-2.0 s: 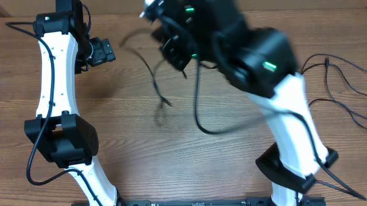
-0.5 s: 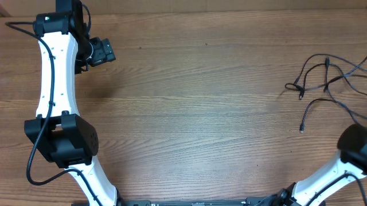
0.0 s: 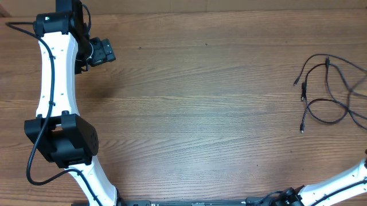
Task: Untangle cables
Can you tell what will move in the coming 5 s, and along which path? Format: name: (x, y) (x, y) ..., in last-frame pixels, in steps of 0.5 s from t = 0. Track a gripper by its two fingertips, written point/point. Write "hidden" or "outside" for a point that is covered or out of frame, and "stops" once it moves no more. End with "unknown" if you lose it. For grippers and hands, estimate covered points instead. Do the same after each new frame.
robot's left gripper: (83, 71)/(111, 60) (83, 71)/(111, 60) (83, 71)/(111, 60) (83, 71)/(111, 60) (83, 71)/(111, 60) (84, 72)/(111, 61) (85, 32)/(115, 20) (120, 39)/(155, 42) (101, 81)/(138, 88) (104, 111)/(135, 114) (99, 121)/(129, 120)
robot's right gripper: outside outside (303, 28)/(325, 33) (229, 37)/(249, 32) (224, 38)/(245, 33) stops

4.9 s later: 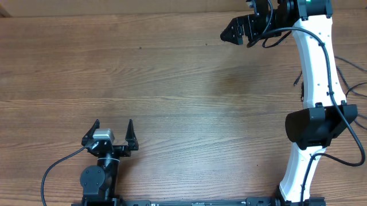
robot's right gripper: (224, 38)/(245, 33) (224, 38)/(245, 33) (224, 38)/(245, 33) (224, 38)/(245, 33) (224, 39)/(245, 34) (237, 27)/(263, 15) (236, 64)/(262, 49) (241, 103)/(270, 84) (240, 122)/(268, 104) (240, 129)/(268, 113) (243, 127)/(271, 112)

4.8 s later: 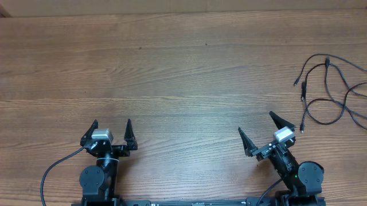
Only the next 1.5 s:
robot's right gripper: (241, 128)/(269, 113) (246, 125)/(275, 112) (249, 123)/(279, 111) (251, 122)/(281, 111)

